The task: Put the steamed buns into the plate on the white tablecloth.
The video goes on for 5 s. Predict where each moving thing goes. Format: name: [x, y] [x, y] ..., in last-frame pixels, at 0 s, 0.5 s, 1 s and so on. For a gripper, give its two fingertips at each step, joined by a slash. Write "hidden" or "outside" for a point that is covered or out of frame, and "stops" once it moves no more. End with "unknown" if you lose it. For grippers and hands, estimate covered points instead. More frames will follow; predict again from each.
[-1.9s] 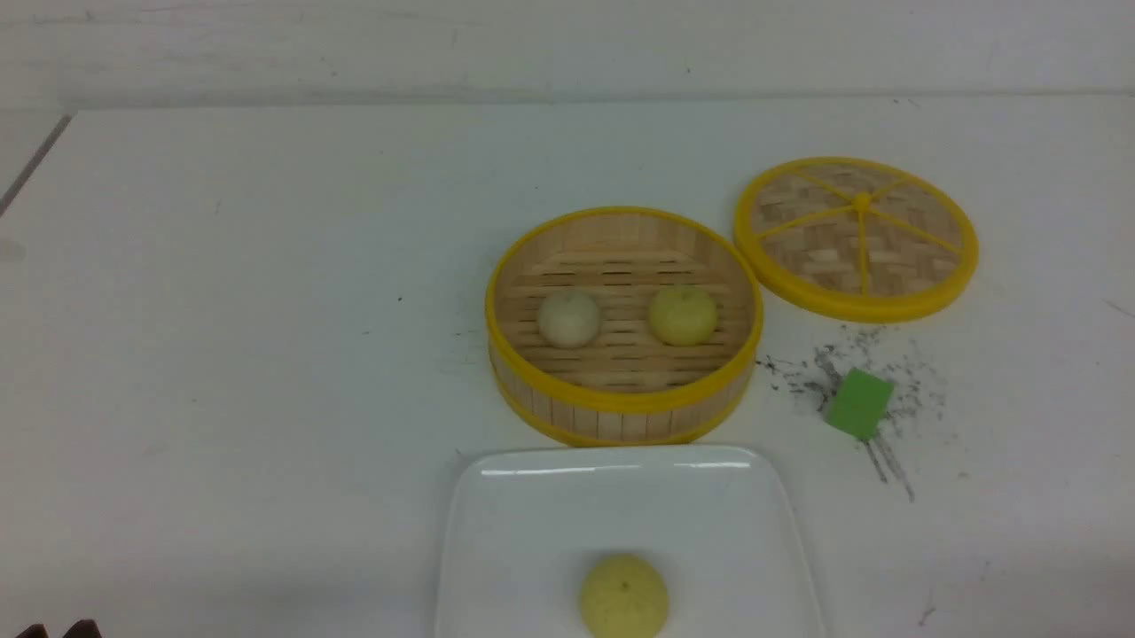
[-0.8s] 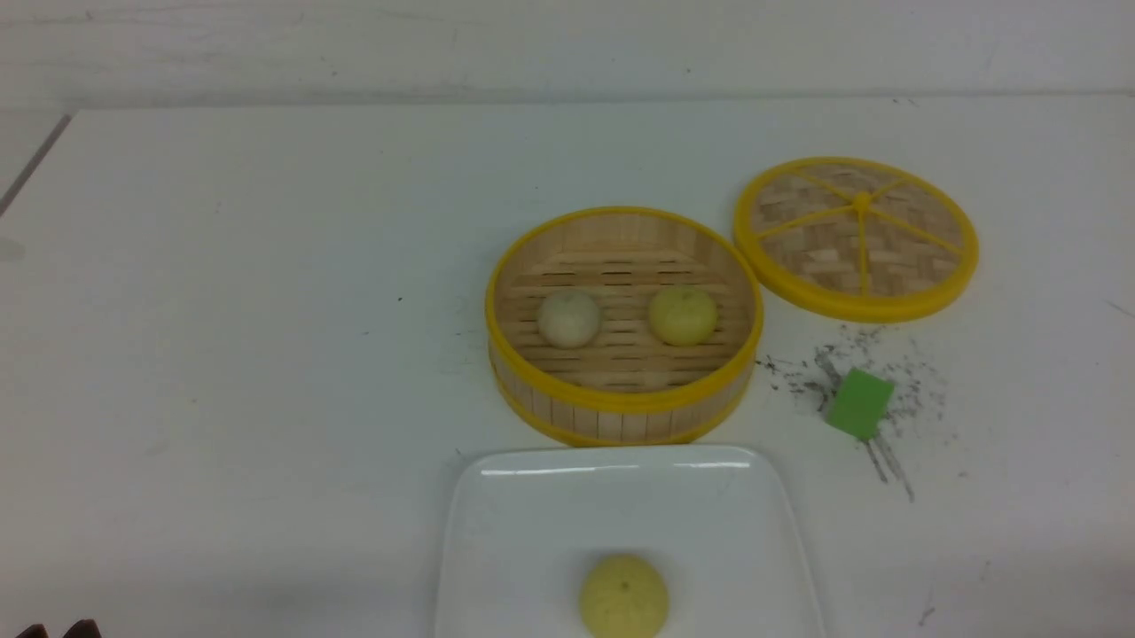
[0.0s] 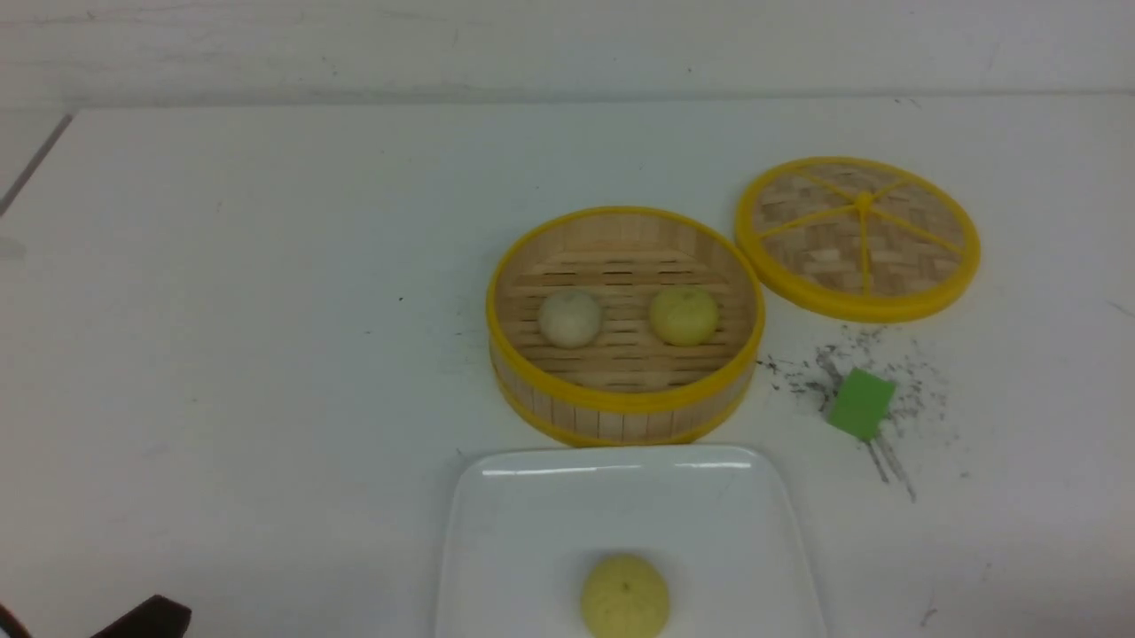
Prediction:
yellow steamed bun: [683, 315] [683, 315] [683, 315] [682, 316] [693, 319] [737, 386] [726, 616] stops
white steamed bun: [569, 319] [569, 319] [569, 319] [569, 319] [569, 319] [569, 319] [569, 319] [569, 319] [569, 319] [569, 319] [569, 356]
robot's left gripper: outside/[165, 616] outside outside outside outside outside outside/[139, 619] [297, 403]/[339, 381] [533, 311]/[578, 302] [542, 300]/[600, 304] [573, 249]/[576, 249]
robot's right gripper: outside outside [853, 413]/[864, 415] [694, 289]/[739, 280] [657, 293]/[682, 289] [716, 358]/[720, 357] [663, 575]/[713, 548] [982, 516]/[989, 510] [1130, 635]/[1131, 635] outside outside

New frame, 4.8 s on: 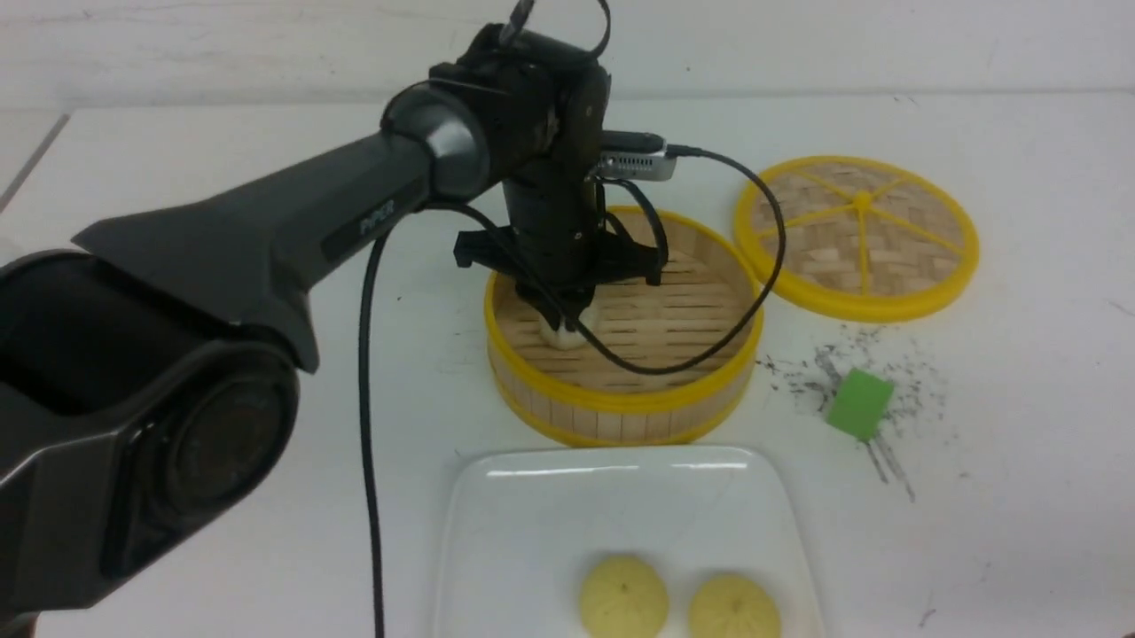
white steamed bun: [569, 319] [569, 429] [555, 508] [549, 540] [551, 549] stops
robot's left gripper: [566, 319]/[573, 320] [590, 143]/[594, 143] [523, 515]/[534, 519] [536, 497]/[600, 514] [544, 482]/[601, 496] [556, 485]/[589, 493] [554, 487]/[578, 493] [544, 493]/[544, 493] [550, 473]/[551, 473] [492, 317]/[492, 317] [280, 339]/[280, 339]
robot's right gripper: outside outside [1076, 624]/[1082, 620] outside outside outside outside outside outside outside outside

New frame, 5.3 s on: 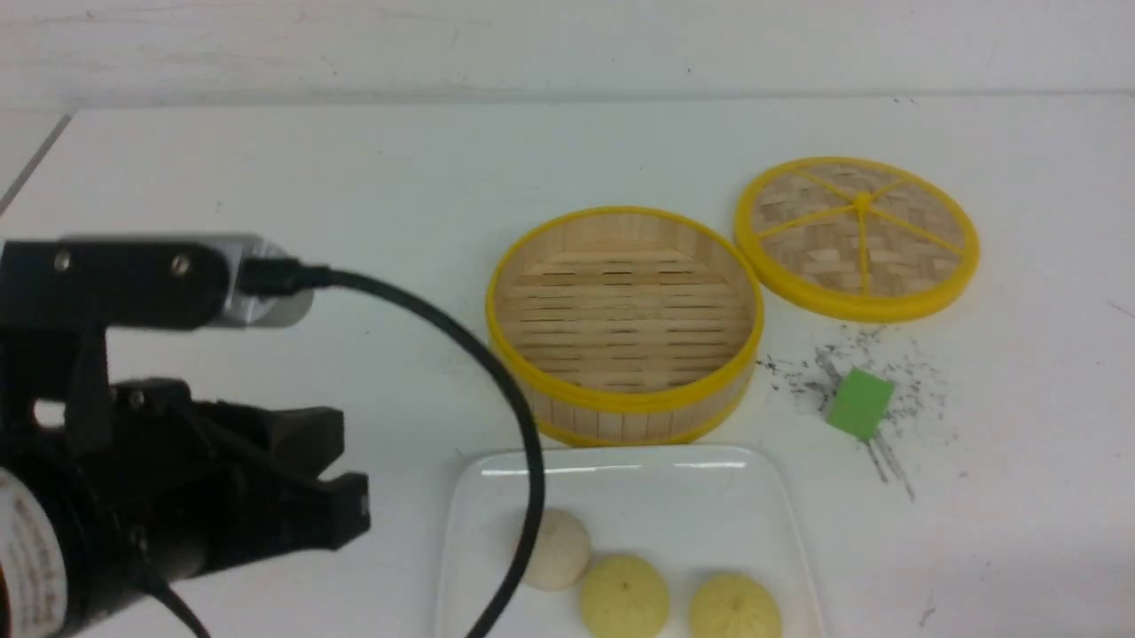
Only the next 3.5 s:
robot's left gripper: [324, 425]/[325, 425] [362, 395]/[366, 396] [335, 459]/[341, 459] [144, 531]/[152, 531] outside outside stops

